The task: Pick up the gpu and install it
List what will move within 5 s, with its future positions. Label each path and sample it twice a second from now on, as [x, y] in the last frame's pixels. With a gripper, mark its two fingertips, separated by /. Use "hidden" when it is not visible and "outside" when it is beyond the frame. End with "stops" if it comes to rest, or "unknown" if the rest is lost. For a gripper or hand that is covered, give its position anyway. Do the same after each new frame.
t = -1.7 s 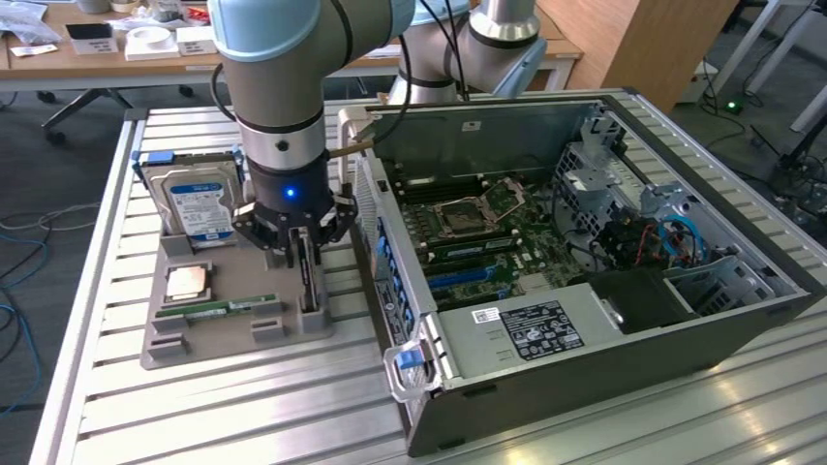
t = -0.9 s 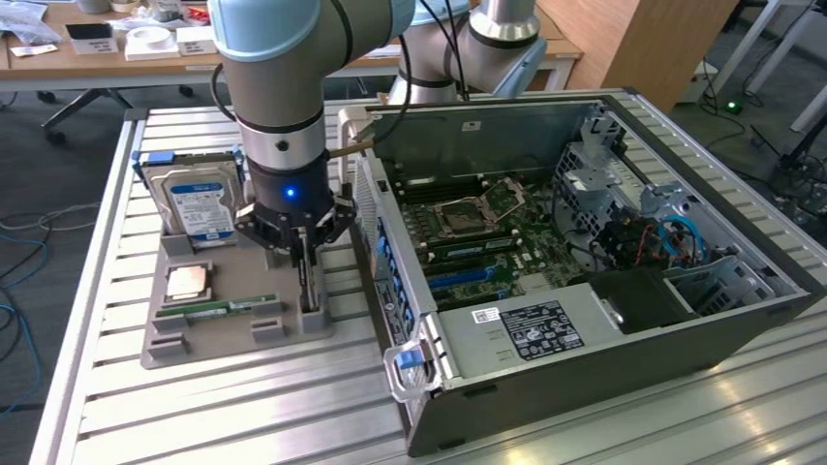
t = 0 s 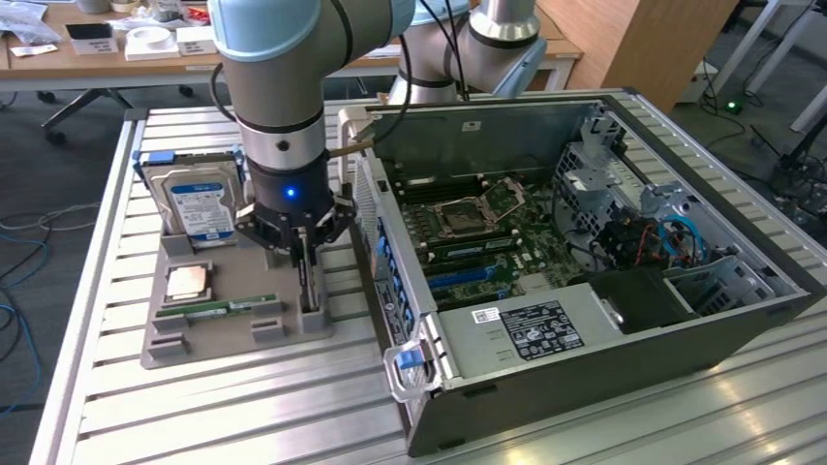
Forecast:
graphics card: [305, 266] [305, 266] [305, 266] [305, 266] [305, 264] [305, 259] [304, 251] [303, 243] [301, 230] [299, 216] [297, 201]
black two-finger gripper: [297, 266]/[313, 264] [297, 266]/[313, 264] [297, 266]/[313, 264] [297, 266]/[313, 264] [297, 264]/[313, 261] [297, 259]/[312, 256] [295, 250]/[311, 248] [294, 242]/[310, 239] [292, 230]/[309, 227] [290, 217]/[307, 214] [288, 203]/[306, 200]

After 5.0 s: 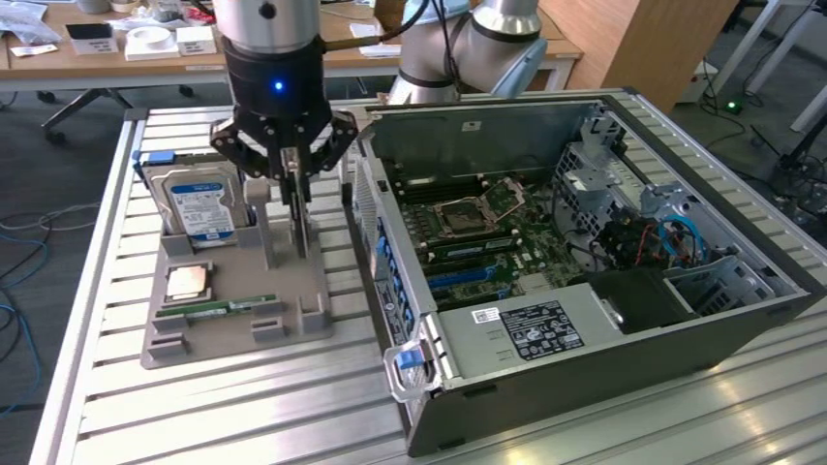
graphics card: [297, 201] [295, 183] [294, 165] [292, 149] [292, 144] [293, 140] [293, 136] [295, 133] [305, 132] [316, 131] [332, 129]
black two-finger gripper: [288, 203]/[306, 200] [285, 186]/[304, 184] [283, 170]/[303, 167] [282, 154]/[302, 151] [282, 150]/[303, 148] [282, 146]/[303, 144] [283, 142]/[303, 141] [284, 139]/[305, 138] [294, 139]/[314, 137] [305, 138]/[324, 137] [321, 137]/[340, 136]

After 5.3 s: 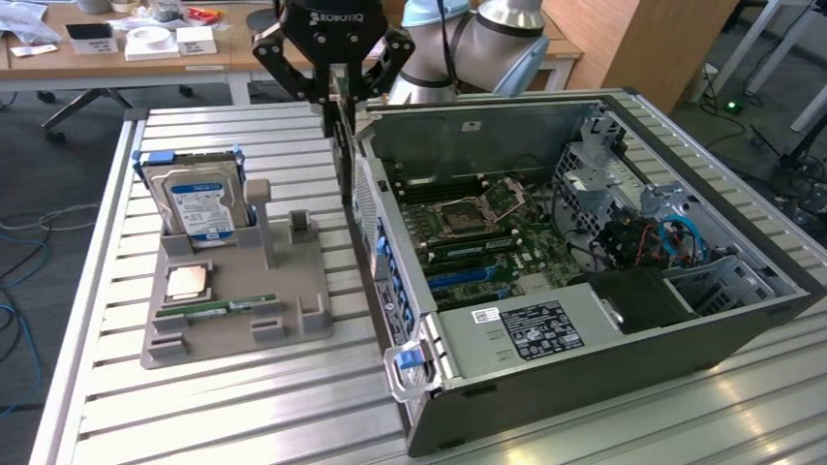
graphics card: [344, 129] [362, 128] [381, 126] [401, 126] [420, 125] [439, 124] [457, 123] [470, 123] [484, 123] [501, 122] [513, 121]
black two-finger gripper: [332, 136]/[351, 134] [352, 134]/[370, 133] [371, 133]/[389, 131] [390, 131]/[408, 130] [410, 130]/[427, 129] [429, 129]/[446, 127] [446, 128]/[463, 127] [461, 127]/[477, 126] [475, 126]/[492, 125] [492, 125]/[508, 124] [505, 125]/[521, 123]

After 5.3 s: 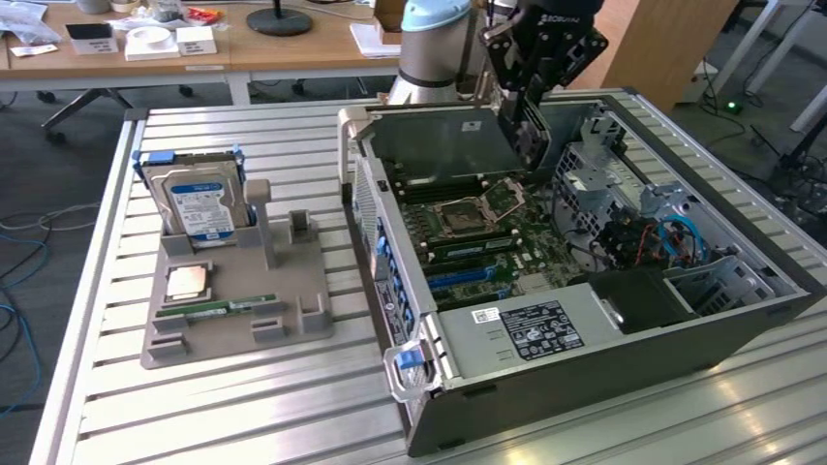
graphics card: [522, 120] [537, 119] [550, 119] [563, 118] [575, 118] [578, 117] [581, 117] stops
black two-finger gripper: [514, 124]/[530, 123] [529, 123]/[544, 122] [543, 122]/[558, 121] [556, 121]/[570, 120] [569, 120]/[583, 119] [571, 120]/[586, 119] [575, 121]/[589, 119] stops

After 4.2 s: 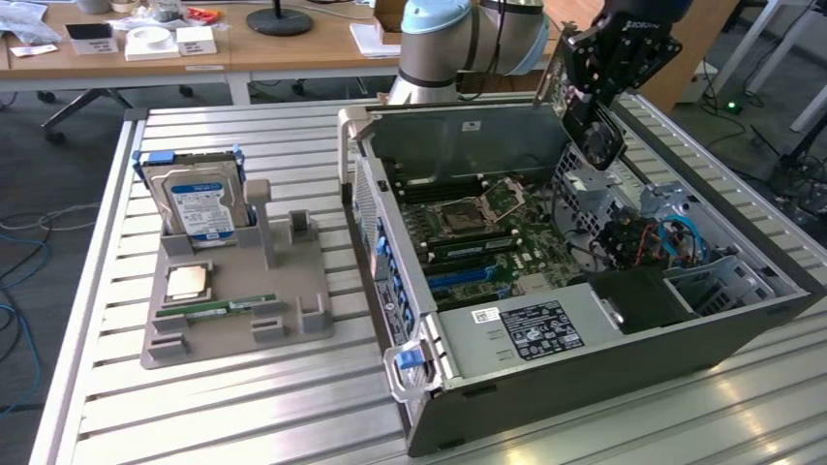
graphics card: [587, 119] [586, 119] [585, 118] [584, 118] [583, 118] [581, 117] [578, 116] [575, 115] [573, 115] stops

